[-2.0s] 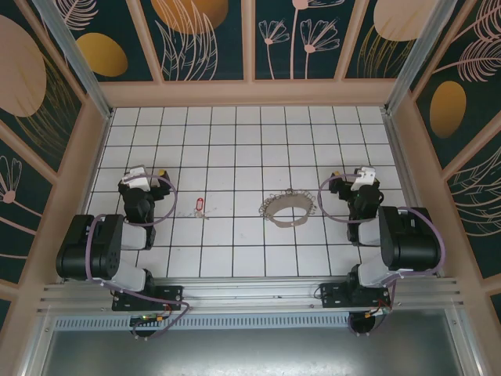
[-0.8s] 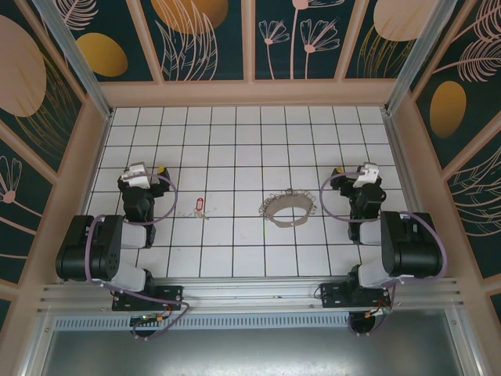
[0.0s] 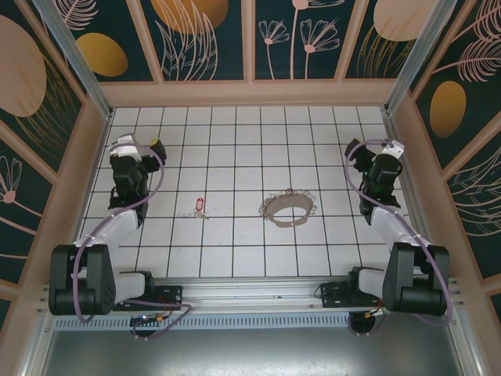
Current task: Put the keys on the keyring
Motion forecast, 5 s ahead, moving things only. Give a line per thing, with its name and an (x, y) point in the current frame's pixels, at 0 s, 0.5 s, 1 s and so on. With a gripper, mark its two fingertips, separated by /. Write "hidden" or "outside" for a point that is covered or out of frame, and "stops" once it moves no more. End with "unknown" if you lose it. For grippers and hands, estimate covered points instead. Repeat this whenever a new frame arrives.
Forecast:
robot's left gripper: (126, 150)/(154, 142) (174, 154)/(196, 147) (213, 174)/(235, 171) (224, 176)/(247, 175) (226, 177)/(250, 177) (245, 181)/(267, 189) (263, 188)/(278, 201) (275, 201)/(283, 211) (296, 214)/(300, 221) (287, 198)/(293, 204) (267, 179)/(277, 185)
robot's right gripper: (358, 141)/(381, 155) (329, 175)/(344, 184) (311, 199)/(325, 208) (307, 205)/(317, 210) (300, 200)/(309, 205) (302, 194)/(314, 200) (309, 196)/(325, 205) (321, 194)/(342, 208) (325, 191)/(345, 207) (313, 201)/(328, 210) (308, 208)/(319, 214)

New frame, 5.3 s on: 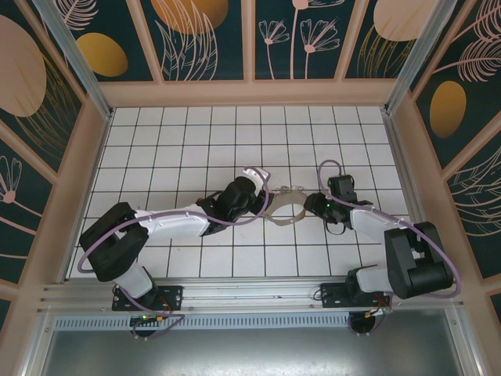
robot's right gripper: (308, 204)/(318, 210) (307, 199)/(313, 202) (293, 194)/(298, 196) (295, 185)/(304, 190) (289, 195)/(299, 198) (285, 191)/(295, 194) (288, 190)/(297, 193) (291, 190)/(300, 192) stops

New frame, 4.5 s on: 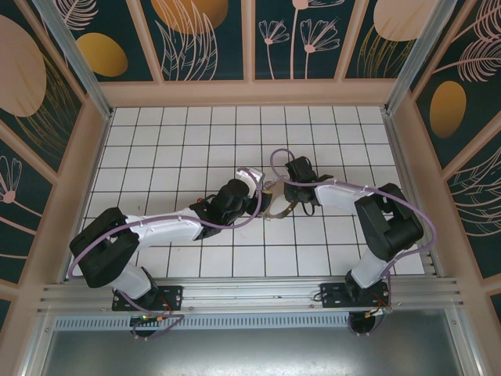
large metal keyring with small rings: (279, 199) (279, 199) (279, 199) (277, 199) (267, 202) (264, 203) stops
robot's right gripper: (291, 192)/(298, 191) (293, 191)/(300, 191) (296, 192)/(297, 192) (293, 193)/(293, 193) (282, 191)/(282, 191) (284, 196)/(284, 196) (285, 191)/(295, 192) (289, 201)/(299, 202) (285, 204)/(295, 206) (278, 193)/(288, 195) (274, 179)/(284, 181)

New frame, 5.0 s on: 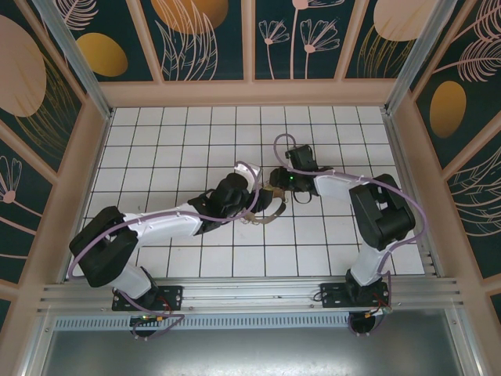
robot's left gripper: (252, 183)/(269, 191) (273, 186)/(287, 197) (280, 193)/(290, 205) (283, 195)/(290, 204) (285, 196)/(290, 204) (285, 199)/(289, 206) (285, 198)/(289, 205) (283, 196)/(287, 201) (285, 198)/(286, 199) (287, 195)/(287, 196) (286, 189)/(286, 189)
robot's right gripper: (273, 179)/(283, 181) (302, 183)/(318, 190) (319, 196)/(341, 210) (319, 199)/(340, 213) (316, 198)/(336, 212) (316, 198)/(336, 213) (316, 198)/(336, 213) (316, 198)/(336, 213) (316, 198)/(336, 212) (316, 198)/(335, 212) (310, 196)/(328, 208)

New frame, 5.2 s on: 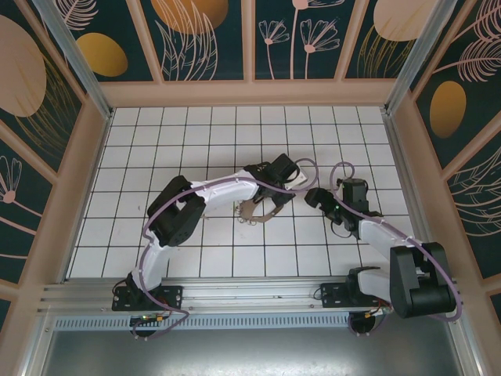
large metal keyring with small rings: (261, 202) (264, 195) (268, 190) (284, 181) (280, 180) (288, 176) (288, 172) (281, 168) (281, 164) (281, 161) (279, 155)
robot's left gripper: (285, 192)/(285, 192) (286, 180)/(286, 180) (282, 177)/(282, 177) (282, 161)/(282, 161) (281, 158)/(281, 158) (283, 156)/(284, 157) (284, 156)/(284, 156) (284, 156)/(284, 156) (283, 152)/(283, 152) (257, 131)/(266, 142) (269, 138)/(273, 145)
robot's right gripper: (308, 196)/(324, 207) (305, 189)/(318, 197) (302, 183)/(314, 187) (300, 164)/(307, 166) (297, 156)/(302, 156) (291, 157)/(294, 155) (289, 157)/(291, 154) (286, 159)/(286, 158) (286, 157)/(286, 157) (290, 152)/(290, 152) (290, 139)/(290, 139)

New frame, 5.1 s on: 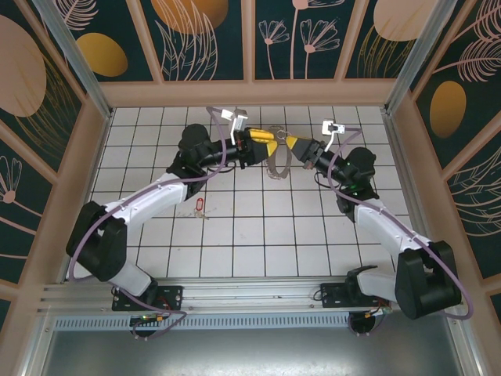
large metal keyring with small rings: (279, 153) (276, 149) (276, 152) (274, 157) (273, 162) (279, 158) (278, 160) (277, 164) (278, 160) stops
robot's left gripper: (272, 137)/(275, 143) (276, 132)/(278, 137) (278, 132)/(280, 136) (279, 129)/(281, 134) (278, 129)/(282, 135) (280, 132)/(281, 134) (280, 134)/(280, 134) (280, 137)/(280, 137) (281, 132)/(281, 132) stops
robot's right gripper: (288, 138)/(288, 138) (287, 133)/(287, 133) (287, 135)/(287, 135) (286, 135)/(286, 135) (282, 137)/(282, 137) (282, 138)/(282, 138) (295, 131)/(298, 131) (301, 132)/(303, 130) (289, 141)/(290, 138) (288, 138)/(289, 136) (286, 134)/(287, 134)

